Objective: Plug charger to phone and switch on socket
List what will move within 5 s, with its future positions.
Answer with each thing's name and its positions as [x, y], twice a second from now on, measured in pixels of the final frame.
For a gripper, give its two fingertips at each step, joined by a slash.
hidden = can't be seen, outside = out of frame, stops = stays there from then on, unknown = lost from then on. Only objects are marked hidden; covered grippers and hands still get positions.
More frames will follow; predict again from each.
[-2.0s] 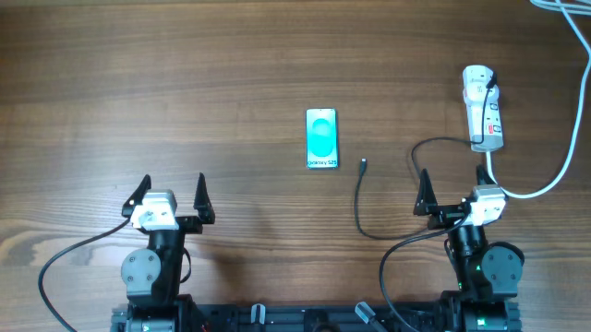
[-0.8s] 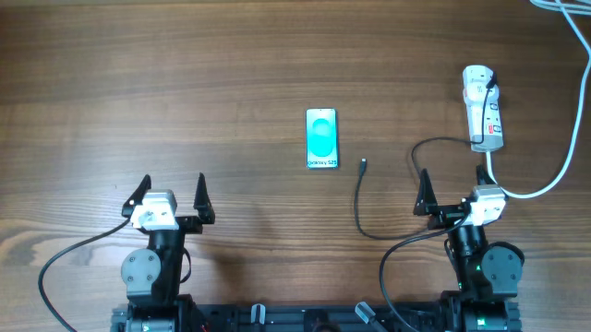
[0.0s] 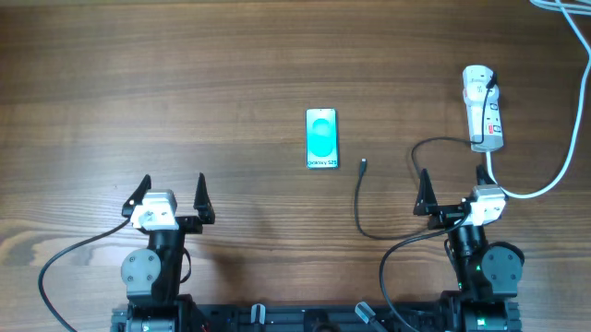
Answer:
robot's left gripper: [150, 177]/[200, 176] [165, 173]/[214, 179] [223, 180]/[257, 223] [193, 154]/[234, 189] [213, 146]/[245, 143] [258, 171]/[305, 161] [276, 143]/[324, 136] [295, 133]/[340, 126] [305, 150]/[347, 146] [303, 133]/[344, 131] [303, 131]/[344, 129]

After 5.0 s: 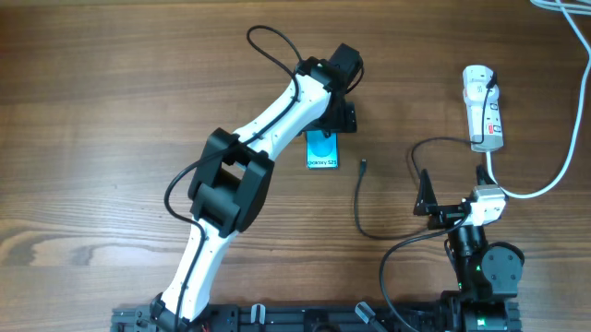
robot's left gripper: [303, 131]/[344, 129] [303, 134]/[343, 133] [302, 134]/[342, 133] [302, 137]/[340, 136] [305, 137]/[338, 137] [304, 139]/[341, 138] [304, 139]/[340, 137] stops

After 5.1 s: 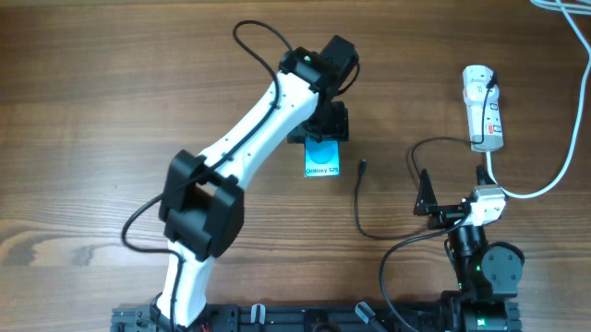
phone with turquoise screen: [321, 143] [333, 128] [320, 98] [304, 79] [297, 74] stops
robot's left gripper: [307, 141]/[338, 140] [323, 135]/[350, 120] [315, 105]/[328, 76] [301, 88]/[306, 55] [296, 84]/[299, 50] [296, 85]/[299, 48] [296, 86]/[299, 48] [296, 86]/[299, 48] [294, 91]/[300, 53] [293, 90]/[299, 53] [291, 84]/[298, 48]
robot's right gripper: [424, 171]/[475, 167] [424, 171]/[475, 167] [424, 171]/[475, 167] [414, 174]/[458, 166] [416, 184]/[413, 175] [419, 189]/[440, 191] [404, 174]/[434, 179] [416, 195]/[461, 220] [400, 180]/[455, 187] [331, 143]/[382, 138] [283, 92]/[337, 93]

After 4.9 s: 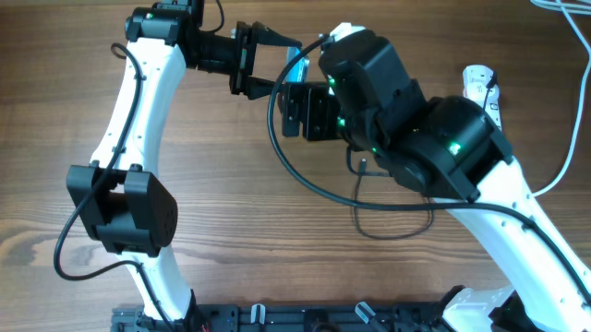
robot's left gripper: [291, 84]/[299, 48] [290, 84]/[298, 48] [290, 84]/[298, 48] [290, 82]/[298, 46] [290, 82]/[298, 46] [290, 83]/[298, 44] [289, 89]/[299, 35] [291, 81]/[299, 32] [294, 69]/[297, 45] [295, 62]/[296, 51] [295, 63]/[297, 49]
robot's right gripper: [282, 98]/[337, 96] [273, 76]/[320, 79] [280, 72]/[311, 72] [287, 69]/[309, 69] [290, 69]/[306, 69] [298, 68]/[300, 68] [303, 65]/[305, 65] [309, 67]/[309, 68] [307, 64]/[308, 67] [306, 62]/[306, 65] [300, 62]/[300, 65]

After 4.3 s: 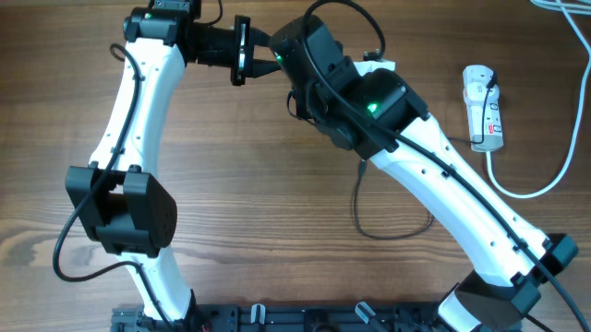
phone with turquoise screen: hidden hidden hidden hidden [282, 70] [267, 85] [258, 95] [262, 97] stops
robot's left gripper: [295, 63]/[296, 50] [295, 65]/[297, 48] [295, 62]/[297, 51] [297, 57]/[297, 56] [285, 63]/[286, 63] [264, 85]/[264, 84] [254, 93]/[254, 92] [261, 95]/[261, 94] stops
robot's right gripper: [307, 62]/[307, 65] [301, 62]/[301, 65] [300, 61]/[300, 64] [305, 47]/[305, 78] [360, 27]/[388, 81] [387, 118]/[440, 138] [342, 168]/[383, 176] [353, 168]/[380, 173] [355, 175]/[374, 178] stops

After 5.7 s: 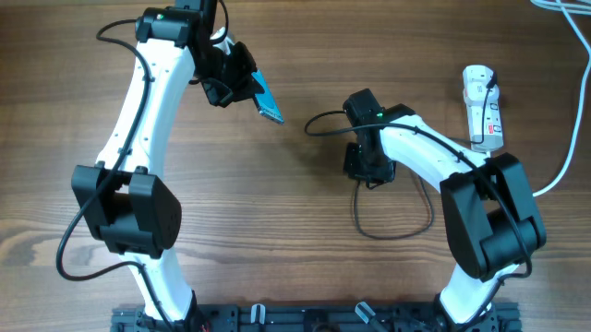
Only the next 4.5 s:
phone with turquoise screen: [264, 95] [264, 95] [283, 69] [303, 47] [331, 48] [364, 63] [376, 71] stops
black charging cable: [417, 177] [417, 177] [414, 174] [410, 171] [408, 166] [407, 164] [406, 162] [405, 159] stops
robot's left gripper: [261, 93]/[261, 92] [261, 93]/[261, 92] [261, 92]/[262, 92] [304, 41]/[304, 41] [350, 64]/[350, 64] [373, 73]/[374, 73] [375, 77]/[375, 77] stops
robot's right gripper: [357, 177]/[366, 179] [358, 177]/[364, 178] [360, 177]/[361, 177] [354, 162]/[354, 162] [369, 170]/[370, 170] [363, 164]/[364, 164] [358, 157]/[358, 157] [356, 151]/[356, 151] [357, 147]/[357, 147] [358, 145]/[358, 145]

